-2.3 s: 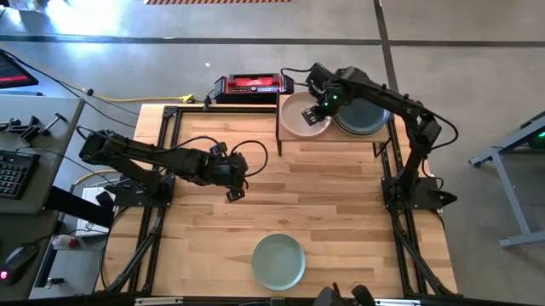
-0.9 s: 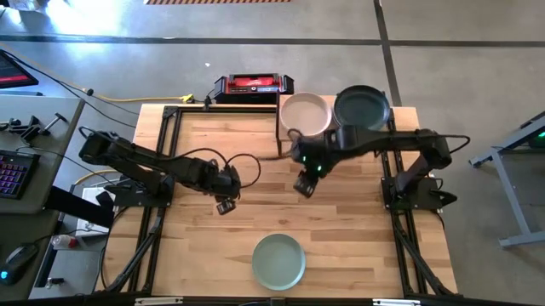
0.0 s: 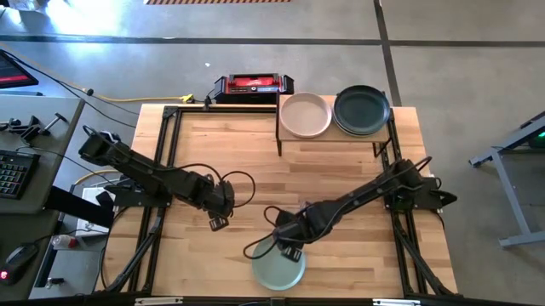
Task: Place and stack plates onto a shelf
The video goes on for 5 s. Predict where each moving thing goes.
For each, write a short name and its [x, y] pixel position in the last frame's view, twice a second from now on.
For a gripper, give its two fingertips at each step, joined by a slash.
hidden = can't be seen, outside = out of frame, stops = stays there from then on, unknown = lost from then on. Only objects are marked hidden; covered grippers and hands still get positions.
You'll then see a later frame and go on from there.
light green plate: [278, 262] [278, 262] [279, 262] [281, 262] [287, 237] [293, 211] [297, 173] [301, 118] [308, 94] [308, 100] [307, 106]
robot's left gripper: [221, 203]/[223, 208] [221, 203]/[223, 209] [221, 203]/[223, 209] [221, 203]/[223, 209] [226, 204]/[228, 210] [229, 201]/[231, 206] [231, 191]/[234, 196] [237, 180]/[240, 184] stops
robot's right gripper: [292, 236]/[294, 230] [292, 241]/[295, 235] [294, 243]/[297, 238] [297, 242]/[297, 242] [304, 231]/[304, 231] [306, 202]/[306, 202] [310, 151]/[310, 151] [320, 103]/[320, 103] [331, 85]/[331, 85] [330, 95]/[330, 95] [328, 101]/[328, 101]

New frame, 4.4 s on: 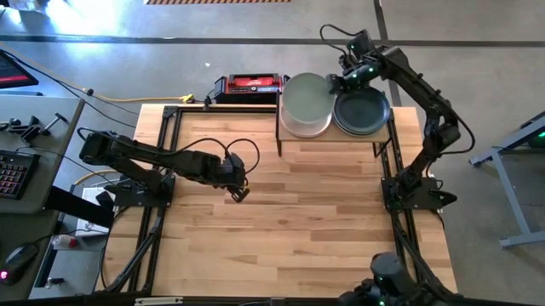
light green plate: [308, 99] [307, 104] [305, 109] [306, 111] stops
robot's right gripper: [331, 93]/[331, 93] [328, 101]/[328, 101] [327, 102]/[327, 102] [327, 104]/[327, 104] [328, 104]/[328, 104] [329, 105]/[329, 105] [331, 105]/[331, 105] [327, 105]/[331, 105] [328, 104]/[335, 103] [328, 117]/[334, 115] [327, 121]/[332, 118]

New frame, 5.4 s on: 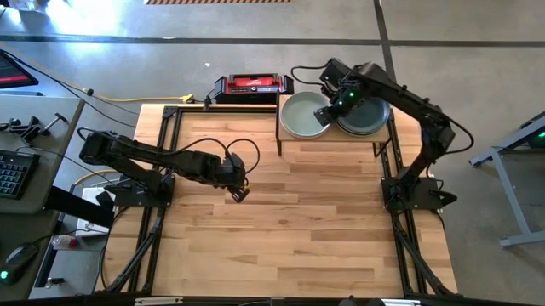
robot's left gripper: [237, 178]/[241, 182] [237, 178]/[241, 182] [239, 176]/[242, 180] [223, 148]/[225, 153] [185, 134]/[186, 140] [199, 153]/[199, 159] [212, 171]/[211, 176] [216, 177]/[215, 183] stops
robot's right gripper: [326, 122]/[332, 118] [323, 123]/[329, 120] [323, 122]/[329, 118] [331, 121]/[336, 116] [339, 108]/[343, 101] [338, 117]/[342, 111] [328, 137]/[331, 131] [326, 147]/[328, 142] [326, 156]/[328, 151] [328, 162]/[330, 156] [332, 165]/[334, 159]

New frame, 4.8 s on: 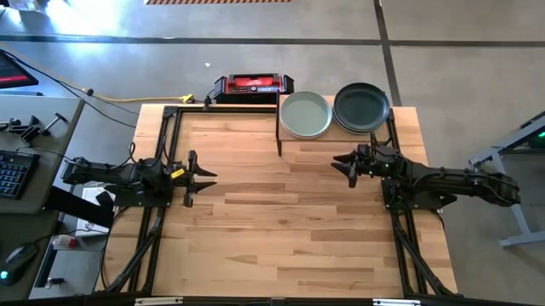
robot's left gripper: [218, 177]/[217, 183] [218, 177]/[217, 183] [218, 177]/[217, 183] [218, 177]/[217, 183] [218, 177]/[217, 183] [218, 175]/[217, 181] [218, 165]/[218, 171] stops
robot's right gripper: [331, 163]/[333, 158] [333, 165]/[336, 159] [334, 164]/[337, 159] [334, 165]/[337, 159] [337, 165]/[339, 159] [344, 164]/[344, 158] stops

